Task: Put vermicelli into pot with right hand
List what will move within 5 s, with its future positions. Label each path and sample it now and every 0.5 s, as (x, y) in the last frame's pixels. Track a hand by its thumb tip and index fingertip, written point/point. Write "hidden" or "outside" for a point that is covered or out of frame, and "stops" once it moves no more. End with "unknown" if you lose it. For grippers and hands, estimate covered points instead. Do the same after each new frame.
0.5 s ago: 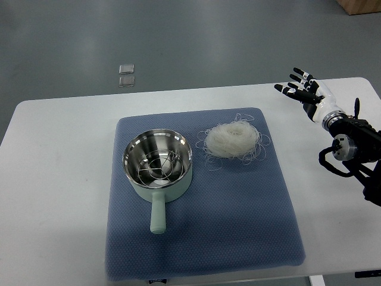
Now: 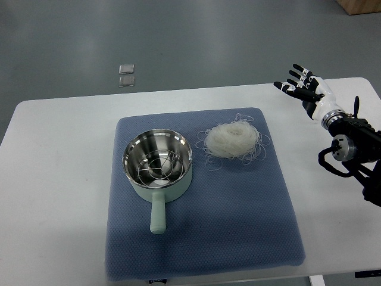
white vermicelli bundle: (232, 140) (232, 140) (232, 140) (232, 140) (232, 140) (232, 141) (231, 141) (224, 131) (208, 103) (192, 76) (156, 99)
right robot hand: (275, 84)/(288, 80) (272, 86)/(285, 81) (269, 88)/(281, 82) (255, 104)/(256, 82) (239, 123)/(224, 82) (240, 137)/(221, 100) (240, 151)/(218, 117) (234, 146)/(210, 115) (218, 113)/(198, 84) (201, 80)/(186, 54) (167, 103)/(145, 73)

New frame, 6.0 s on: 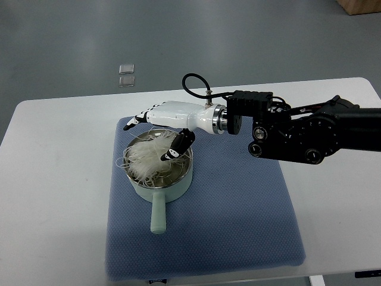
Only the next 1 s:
right robot hand: (162, 159)/(124, 129) (179, 108)/(155, 64) (256, 61)/(271, 51)

